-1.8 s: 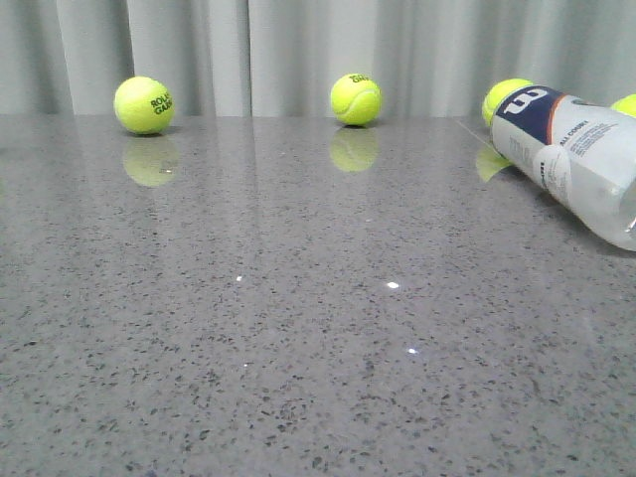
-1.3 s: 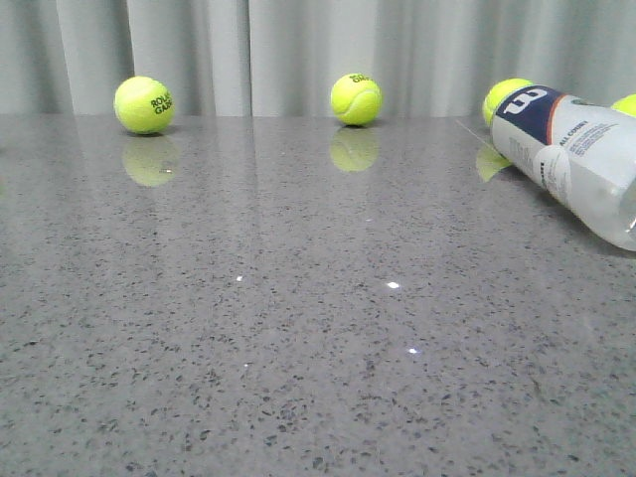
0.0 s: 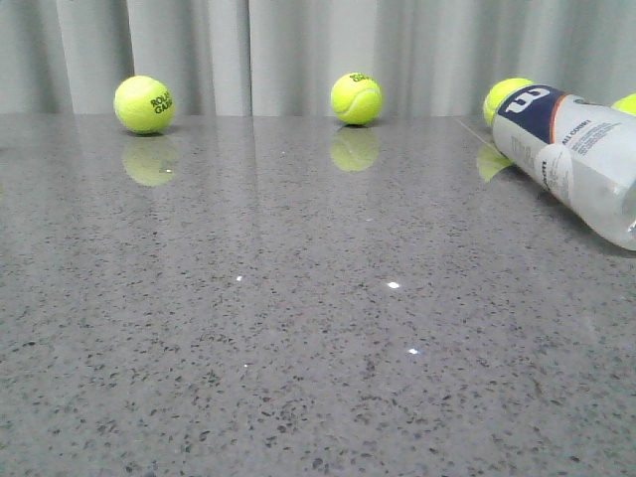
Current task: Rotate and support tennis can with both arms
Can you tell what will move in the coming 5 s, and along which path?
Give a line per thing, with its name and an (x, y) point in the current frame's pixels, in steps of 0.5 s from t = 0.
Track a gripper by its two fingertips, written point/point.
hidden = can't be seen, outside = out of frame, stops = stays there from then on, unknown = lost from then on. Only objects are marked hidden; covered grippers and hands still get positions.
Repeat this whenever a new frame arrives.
Wilson tennis ball can: (575, 161) (575, 161) (578, 158) (521, 115) (442, 108) (377, 141) (360, 155) (355, 161) stops
robot's right gripper: outside outside (611, 190)/outside (580, 168)/outside (436, 152)/(434, 123) (419, 214)/(406, 180) (420, 220)/(405, 178) (421, 214)/(405, 171) (453, 68)/(447, 51) outside outside

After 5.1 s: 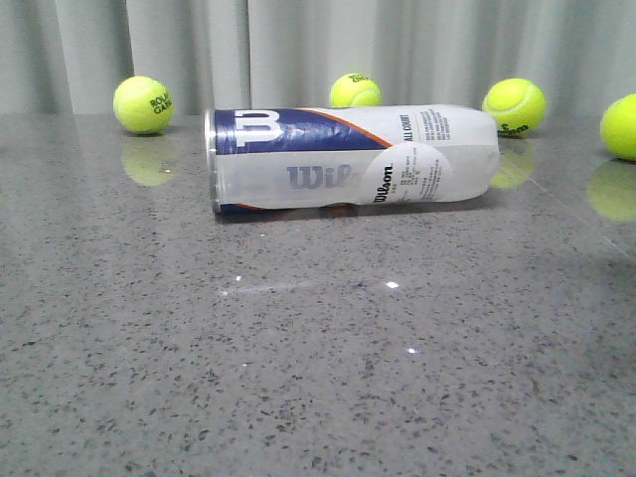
Wilson tennis ball can: (352, 159) (354, 161) (353, 159) (354, 160) (354, 160) (353, 159) (347, 147) (311, 84) (246, 55) (188, 50) (220, 55)
robot's left gripper: outside outside outside outside (58, 138)/(116, 85) (249, 169)/(279, 102) (302, 153)/(306, 139) (294, 70)/(296, 65) outside outside outside

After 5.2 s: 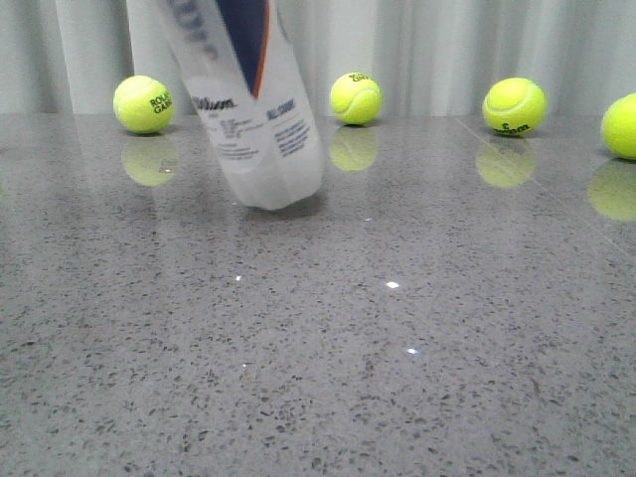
Wilson tennis ball can: (233, 58) (281, 52) stops

